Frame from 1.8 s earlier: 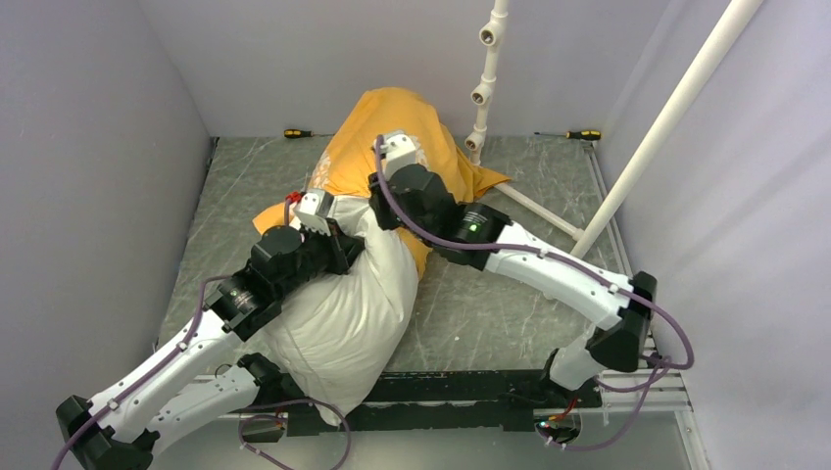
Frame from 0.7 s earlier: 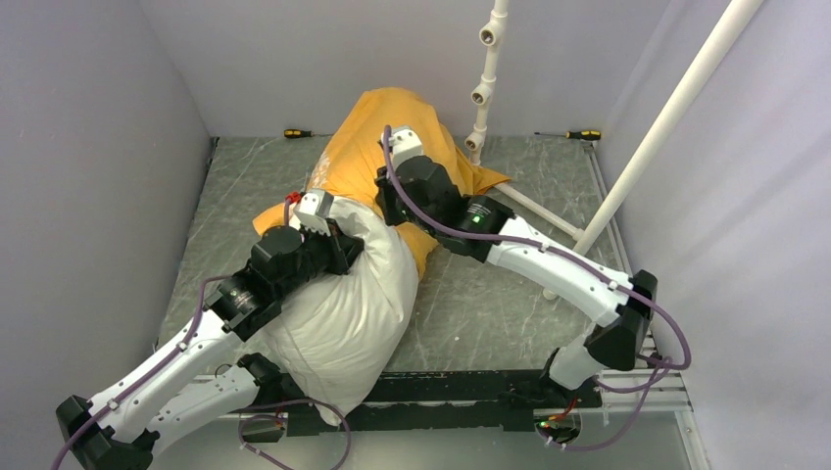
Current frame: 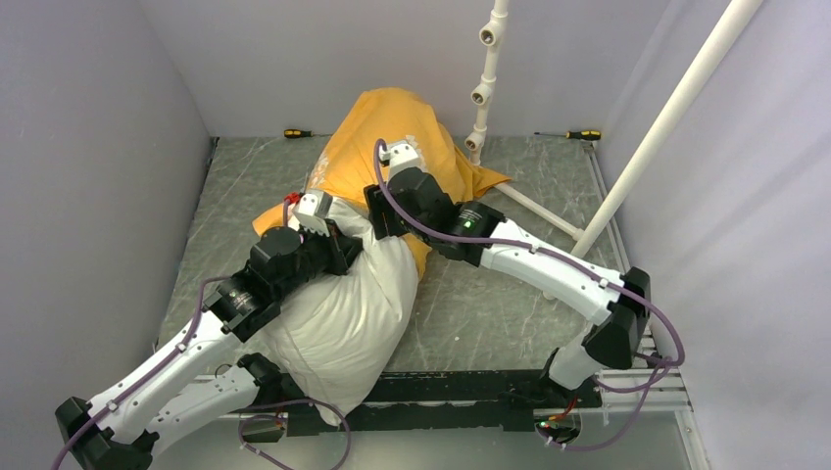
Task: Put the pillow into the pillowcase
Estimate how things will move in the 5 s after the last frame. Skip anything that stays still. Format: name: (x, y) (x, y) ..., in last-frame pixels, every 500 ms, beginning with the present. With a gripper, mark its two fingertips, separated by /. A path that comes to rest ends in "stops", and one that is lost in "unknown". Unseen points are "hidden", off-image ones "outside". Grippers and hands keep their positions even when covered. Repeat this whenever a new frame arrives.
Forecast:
white pillow: (357, 256) (357, 256) (357, 256) (357, 256) (358, 255) (360, 253) (357, 245) (345, 234) (346, 228) stops
orange pillowcase: (387, 175) (387, 175) (387, 175) (387, 175) (389, 175) (393, 173) (399, 171) (404, 176) (414, 188) stops
robot's left gripper: (366, 243)/(366, 243) (365, 242)/(365, 242) (366, 243)/(366, 243) (364, 243)/(364, 243) (357, 237)/(357, 237) (367, 218)/(367, 218) (360, 195)/(360, 195) (326, 186)/(326, 186) (349, 187)/(350, 187) (253, 196)/(294, 185) (227, 252)/(267, 234)
robot's right gripper: (373, 215)/(399, 205) (379, 196)/(381, 195) (385, 192)/(394, 190) (373, 191)/(394, 185) (368, 203)/(369, 203) (354, 217)/(355, 216) (347, 199)/(348, 199) (334, 205)/(335, 205) (339, 202)/(340, 202) (353, 189)/(354, 189) (350, 195)/(350, 195)

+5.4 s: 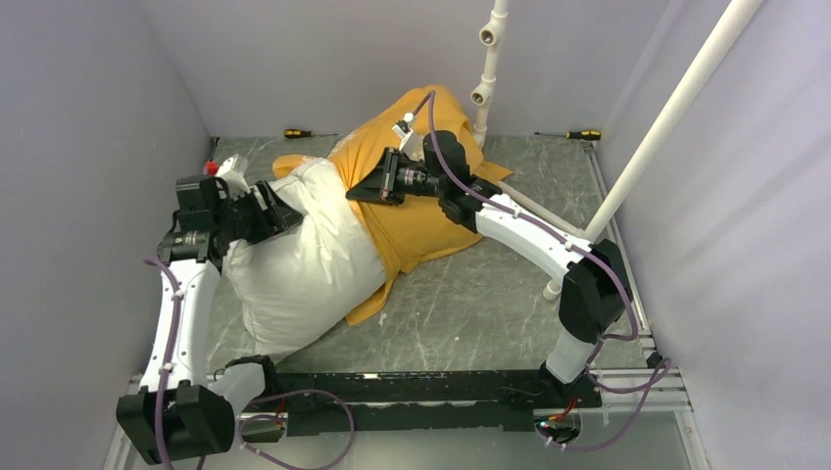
white pillow: (344, 226) (358, 221) (356, 225) (358, 222) (361, 222) (364, 224) (368, 228) (370, 243) (367, 252) (367, 245) (392, 223)
orange pillowcase: (414, 188) (424, 197) (423, 205) (425, 201) (429, 197) (437, 196) (445, 196) (452, 206) (453, 211) (449, 209) (466, 199)
robot's left gripper: (285, 226)/(305, 217) (356, 191)/(356, 191) (346, 199)/(346, 199) (344, 196)/(344, 196) (345, 197)/(345, 197) (350, 197)/(350, 197) (346, 198)/(346, 198) (334, 218)/(336, 216) (259, 251)/(300, 233) (294, 328)/(326, 304) (368, 260)/(368, 260)
robot's right gripper: (347, 195)/(347, 195) (330, 183)/(330, 184) (320, 182)/(326, 186) (375, 211)/(409, 210) (400, 317)/(431, 320) (371, 291)/(378, 293) (380, 287)/(380, 287) (399, 290)/(400, 290) (395, 286)/(396, 286) (388, 278)/(389, 279) (362, 281)/(363, 281)

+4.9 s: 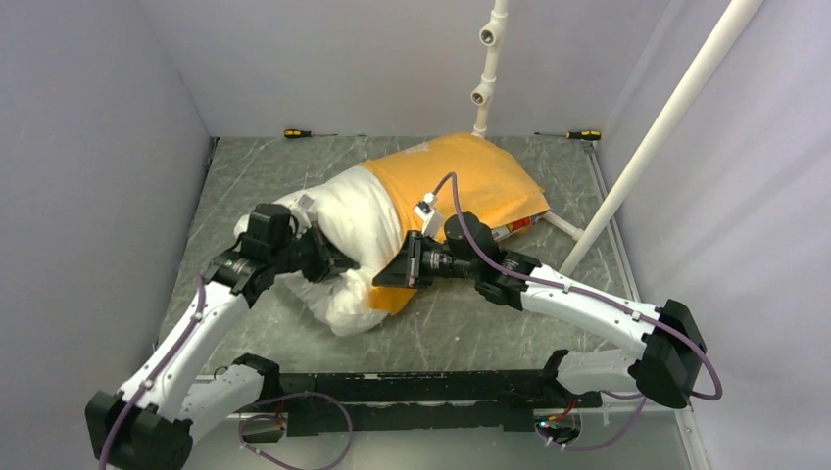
white pillow: (383, 225) (418, 215) (418, 212) (418, 212) (418, 212) (418, 211) (412, 207) (413, 204) (418, 212) (422, 227) (422, 227)
orange pillowcase: (458, 203) (487, 187) (486, 183) (486, 183) (486, 183) (486, 183) (484, 181) (482, 209) (491, 214) (503, 216) (503, 216)
white pipe frame: (582, 156) (591, 134) stops
robot's left gripper: (358, 267)/(358, 267) (409, 254)/(409, 254) (394, 253)/(394, 253) (395, 254)/(395, 254) (395, 255)/(395, 255) (395, 255)/(395, 255) (396, 244)/(396, 244) (395, 226)/(395, 226) (411, 248)/(412, 248) (415, 269)/(415, 269) (419, 271)/(419, 271)
robot's right gripper: (373, 281)/(374, 281) (331, 273)/(332, 272) (427, 267)/(463, 271) (465, 271)/(472, 273) (452, 264)/(474, 270) (456, 272)/(457, 272) (407, 260)/(408, 260) (336, 275)/(337, 275) (346, 293)/(370, 281) (420, 217)/(439, 217) (460, 245)/(471, 246)

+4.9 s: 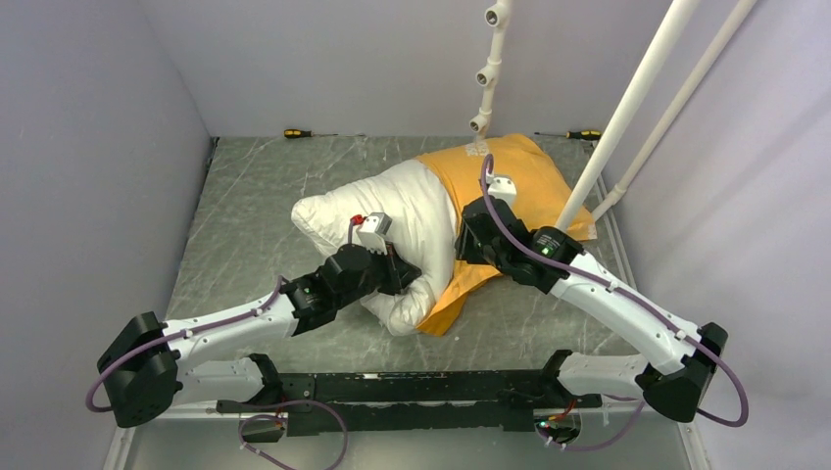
white pillow: (422, 227) (422, 227) (420, 229) (419, 228) (415, 224) (408, 237) (402, 250) (403, 253) (401, 261) (401, 270) (401, 274)
orange pillowcase: (503, 216) (503, 216) (503, 213) (497, 212) (486, 207) (486, 218) (484, 218) (484, 224) (486, 262) (486, 285) (487, 293)
white pipe frame: (591, 135) (591, 135) (591, 135) (591, 135) (591, 135) (591, 135) (591, 135) (590, 137) (583, 151) (595, 153) (600, 153)
robot's left gripper: (419, 271)/(419, 271) (419, 272)/(419, 272) (415, 272)/(415, 272) (415, 270)/(415, 270) (415, 265)/(415, 265) (374, 276)/(402, 282) (369, 207)/(405, 210) (390, 228)/(390, 228) (419, 229)/(419, 229) (404, 243)/(404, 243) (408, 246)/(408, 246)
robot's right gripper: (458, 243)/(471, 244) (446, 246)/(469, 248) (460, 246)/(461, 246) (442, 248)/(443, 248) (396, 246)/(396, 246) (412, 266)/(413, 266) (412, 271)/(413, 271) (413, 255)/(413, 254) (381, 282)/(383, 281) (394, 213)/(415, 211) (423, 225)/(440, 226)

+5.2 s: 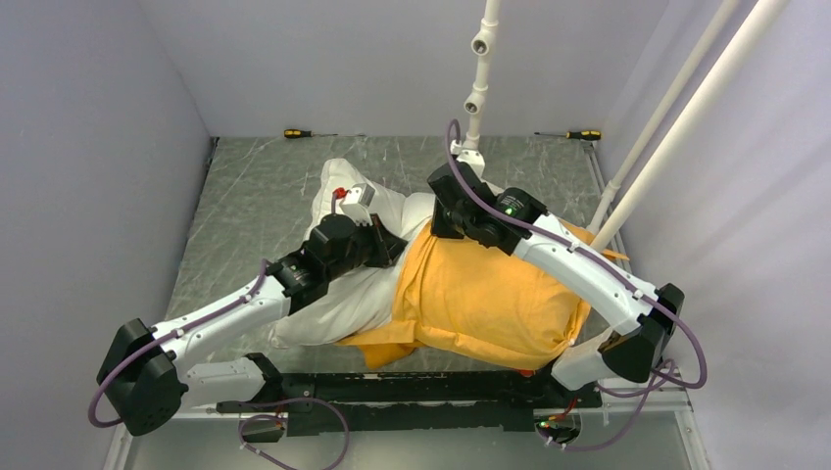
white pillow: (401, 274) (401, 274) (401, 274) (383, 274) (336, 272) (299, 271) (318, 271) (340, 255) (333, 256) (326, 261) (336, 253)
orange pillowcase: (488, 293) (488, 293) (488, 293) (476, 277) (418, 232) (347, 194) (357, 200) (383, 197) (390, 197) (392, 198) (407, 199)
robot's left gripper: (408, 246)/(408, 246) (407, 246)/(407, 246) (406, 246)/(406, 246) (394, 245)/(394, 245) (360, 239)/(360, 239) (322, 226)/(322, 226) (357, 246)/(357, 246) (385, 231)/(385, 231) (320, 250)/(356, 247) (228, 296)/(274, 279) (328, 275)/(328, 275)
robot's right gripper: (435, 223)/(438, 224) (430, 213)/(444, 215) (436, 217)/(438, 217) (397, 208)/(398, 208) (326, 211)/(326, 211) (284, 208)/(284, 208) (345, 238)/(346, 238) (371, 247)/(371, 246) (365, 254)/(366, 254) (360, 246)/(361, 246) (350, 232)/(350, 232)

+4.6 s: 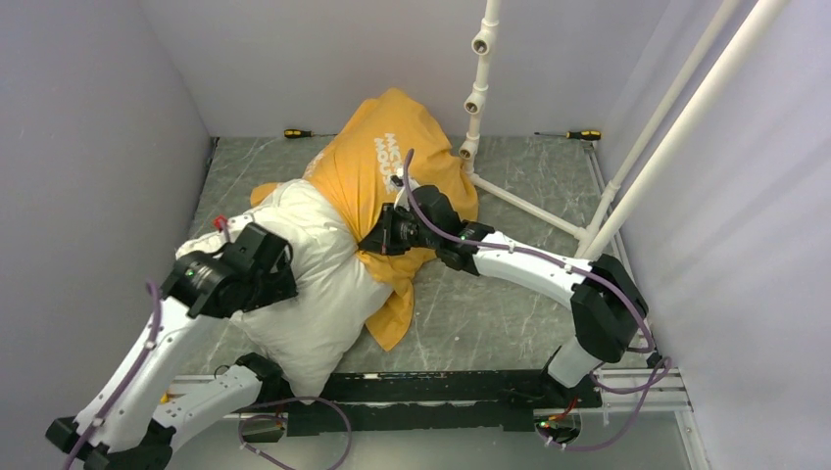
white pillow: (325, 262) (341, 249) (357, 235) (339, 224) (306, 212) (280, 200) (254, 189) (290, 180) (347, 175) (390, 181) (426, 190)
orange pillowcase: (392, 199) (413, 199) (433, 200) (432, 239) (430, 309) (416, 306) (401, 300) (413, 294) (433, 289) (435, 295) (437, 301)
robot's left gripper: (241, 304)/(286, 289) (341, 256)/(342, 256) (355, 232)/(355, 232) (345, 218)/(345, 218) (331, 200)/(331, 200) (355, 214)/(356, 214) (313, 182)/(313, 182) (331, 165)/(331, 166) (411, 179)/(411, 179) (480, 215)/(481, 215) (490, 230)/(522, 274)
robot's right gripper: (361, 246)/(361, 245) (345, 226)/(345, 226) (324, 227)/(325, 227) (318, 218)/(318, 218) (294, 244)/(294, 244) (335, 233)/(335, 233) (317, 188)/(317, 188) (364, 166)/(364, 166) (427, 201)/(444, 204) (470, 162)/(490, 172) (497, 178)/(499, 178)

